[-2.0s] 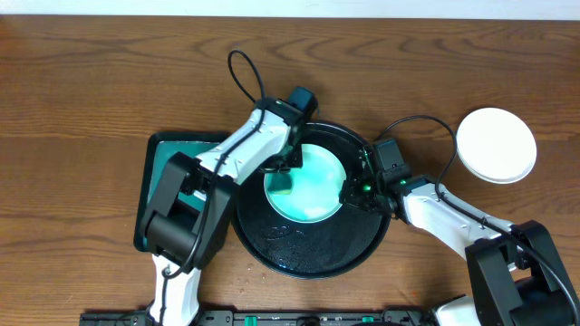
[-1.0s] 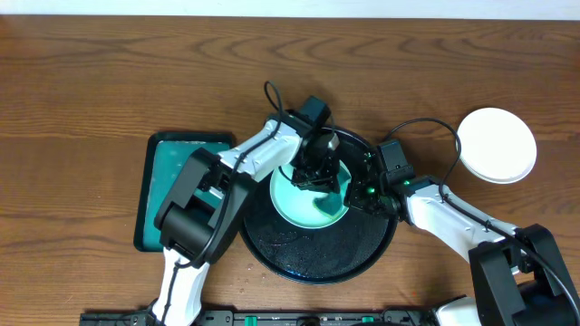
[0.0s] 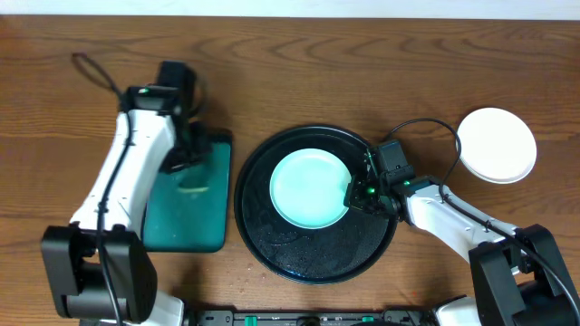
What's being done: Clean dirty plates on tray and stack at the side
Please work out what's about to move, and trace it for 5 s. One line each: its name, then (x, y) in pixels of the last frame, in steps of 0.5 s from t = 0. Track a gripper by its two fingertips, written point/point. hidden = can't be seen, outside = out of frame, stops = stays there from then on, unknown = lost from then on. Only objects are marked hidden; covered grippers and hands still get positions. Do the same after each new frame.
mint green plate: (310, 188) (310, 188) (309, 189) (324, 199) (340, 209) (340, 204) (318, 176) (316, 170) (323, 176) (335, 172) (344, 166)
green sponge: (192, 177) (191, 199) (191, 195) stops
robot's left gripper: (186, 165)/(188, 164) (179, 193)/(193, 186) (187, 183)/(214, 172) (204, 176)/(241, 168) (204, 177)/(242, 169) (204, 178)/(242, 170) (203, 180)/(241, 173) stops
robot's right gripper: (346, 198)/(346, 198) (346, 198)/(346, 198) (345, 197)/(345, 197) (346, 190)/(346, 190) (375, 196)/(375, 196) (375, 217)/(375, 217) (344, 162)/(344, 162) (359, 155)/(359, 155) (357, 163)/(357, 163) (359, 153)/(359, 153) (373, 146)/(373, 146)

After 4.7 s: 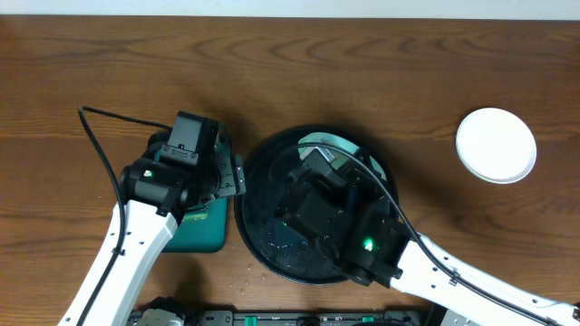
mint green plate: (342, 168) (346, 165) (351, 162) (329, 165) (343, 152) (468, 133) (495, 135) (498, 144) stops
robot's left gripper: (203, 182)/(241, 174) (203, 182)/(241, 174) (202, 182)/(240, 175) (202, 182)/(240, 175) (201, 182)/(239, 175) (201, 182)/(239, 174) (200, 182)/(238, 174) (202, 183)/(239, 176) (199, 181)/(237, 174) (153, 194)/(197, 185) (121, 232)/(166, 222)
robot's right gripper: (364, 150)/(364, 150) (374, 145)/(374, 145) (367, 147)/(367, 147) (350, 159)/(350, 159) (390, 151)/(390, 151) (503, 155)/(503, 155) (527, 189)/(527, 189) (522, 166)/(525, 179) (486, 142)/(493, 158) (430, 120)/(465, 138) (430, 125)/(470, 143)

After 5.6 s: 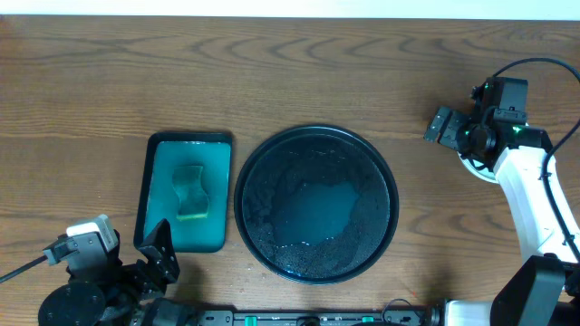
robot's left gripper: (119, 232)/(165, 222) (120, 237)/(166, 226) (102, 209)/(143, 194) (117, 186)/(154, 177) (135, 177)/(165, 169) (149, 191)/(175, 178) (154, 192)/(180, 180) stops
robot's right gripper: (430, 125)/(470, 143) (430, 125)/(470, 143) (430, 125)/(470, 143) (431, 125)/(470, 143) (431, 125)/(470, 143) (431, 125)/(470, 143) (431, 125)/(470, 143) (431, 125)/(470, 143) (438, 117)/(479, 136) (494, 123)/(549, 141) (508, 190)/(572, 201)

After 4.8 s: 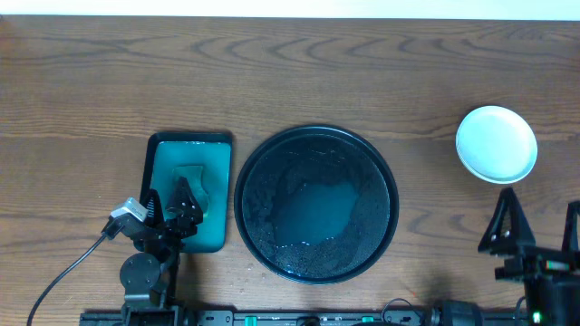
robot's right gripper: (512, 188)/(575, 202) (470, 184)/(532, 180) (436, 180)/(490, 170) (412, 183)/(459, 175) (404, 190)/(449, 182) stops

